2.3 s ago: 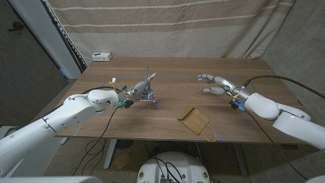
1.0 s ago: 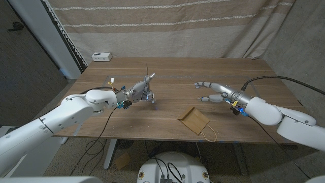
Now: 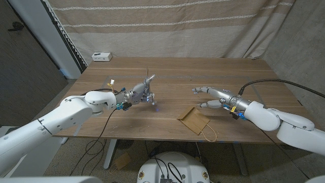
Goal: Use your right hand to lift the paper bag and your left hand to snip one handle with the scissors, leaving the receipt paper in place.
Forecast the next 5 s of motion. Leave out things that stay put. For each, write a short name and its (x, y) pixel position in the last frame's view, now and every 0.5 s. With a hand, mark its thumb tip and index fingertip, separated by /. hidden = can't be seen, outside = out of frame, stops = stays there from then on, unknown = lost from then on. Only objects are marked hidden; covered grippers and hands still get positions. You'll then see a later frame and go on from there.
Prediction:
right hand: (197, 105)/(193, 91) (197, 107)/(192, 93) (196, 109)/(191, 95) (196, 111)/(191, 98) (196, 113)/(189, 100) (196, 114)/(187, 102) (195, 115)/(187, 103) (195, 116)/(186, 103) (193, 115)/(186, 104) (191, 114)/(185, 106) (190, 112)/(185, 107)

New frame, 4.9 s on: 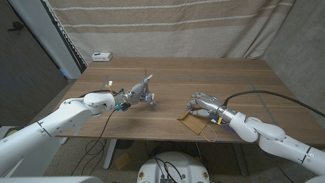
brown paper bag: (195, 121) (191, 121) (188, 121) (188, 117) (191, 109) (191, 100) (192, 94) (192, 87) (192, 80) (191, 76) (189, 72)
grey-handled scissors: (146, 83) (145, 83) (145, 83) (145, 83) (145, 83) (146, 84) (148, 84) (152, 84) (154, 84) (156, 83) (158, 84)
left hand: (152, 75)/(152, 104) (152, 75)/(152, 104) (151, 75)/(151, 104) (151, 75)/(151, 104) (152, 75)/(152, 104) (153, 76)/(153, 105) (155, 76)/(155, 105) (159, 77)/(157, 105) (162, 78)/(158, 106) (164, 79)/(158, 105) (167, 80)/(159, 106)
right hand: (190, 112)/(185, 107) (189, 111)/(186, 107) (188, 110)/(186, 106) (190, 105)/(189, 102) (193, 97)/(192, 94) (194, 89)/(193, 86) (194, 82)/(193, 79) (194, 76)/(192, 73) (194, 69)/(192, 66) (193, 64)/(191, 61) (191, 60)/(189, 58)

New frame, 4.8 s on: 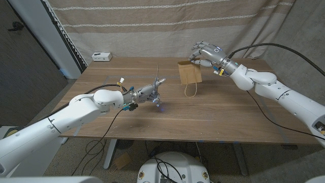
brown paper bag: (190, 74) (188, 71) (186, 69) (184, 67) (183, 66) (182, 66) (181, 67) (180, 68) stops
grey-handled scissors: (157, 83) (159, 84) (160, 84) (162, 84) (164, 84) (166, 85) (169, 86) (171, 86) (173, 87) stops
left hand: (166, 79)/(158, 106) (169, 81)/(159, 106) (170, 82)/(160, 106) (172, 82)/(161, 106) (174, 83)/(163, 106) (176, 85)/(164, 107) (178, 87)/(165, 108) (180, 88)/(167, 109) (182, 90)/(168, 110) stops
right hand: (191, 62)/(189, 59) (189, 58)/(187, 56) (187, 56)/(184, 55) (184, 54)/(180, 53) (183, 53)/(179, 52) (181, 53)/(178, 53) (179, 54)/(176, 54) (177, 56)/(173, 56) (176, 58)/(172, 58) (175, 60)/(171, 59) (175, 61)/(171, 60)

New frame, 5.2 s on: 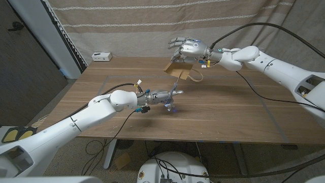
left hand: (183, 92)/(169, 110) (183, 93)/(169, 111) (183, 95)/(169, 111) (183, 96)/(170, 111) (182, 96)/(170, 110) (182, 95)/(171, 109) (181, 93)/(173, 109) (180, 93)/(176, 108) (182, 93)/(179, 109) (180, 91)/(177, 106) (179, 89)/(175, 104)

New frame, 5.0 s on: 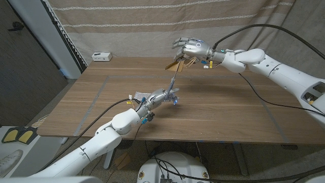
left hand: (179, 89)/(175, 104) (179, 90)/(178, 102) (179, 90)/(182, 100) (180, 94)/(182, 101) (183, 95)/(185, 97) (182, 95)/(185, 99) (181, 95)/(184, 100) (182, 96)/(185, 101) (185, 96)/(183, 103) (185, 96)/(180, 104) (186, 96)/(179, 104)

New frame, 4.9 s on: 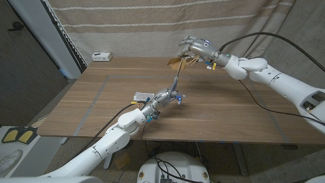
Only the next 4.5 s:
brown paper bag: (180, 62) (182, 57) (182, 58) (182, 58) (186, 60) (188, 62) stops
grey-handled scissors: (176, 80) (175, 81) (175, 82) (175, 83) (176, 85) (176, 86) (176, 86) (176, 86) (175, 86) (170, 85)
left hand: (186, 96)/(179, 104) (186, 96)/(179, 104) (184, 95)/(183, 101) (183, 94)/(186, 97) (184, 96)/(187, 99) (185, 97)/(188, 99) (185, 97)/(188, 100) (185, 98)/(188, 101) (183, 97)/(187, 101) (179, 96)/(183, 99)
right hand: (182, 57)/(178, 56) (185, 54)/(182, 53) (186, 55)/(182, 54) (186, 56)/(182, 54) (186, 55)/(184, 53) (187, 54)/(185, 51) stops

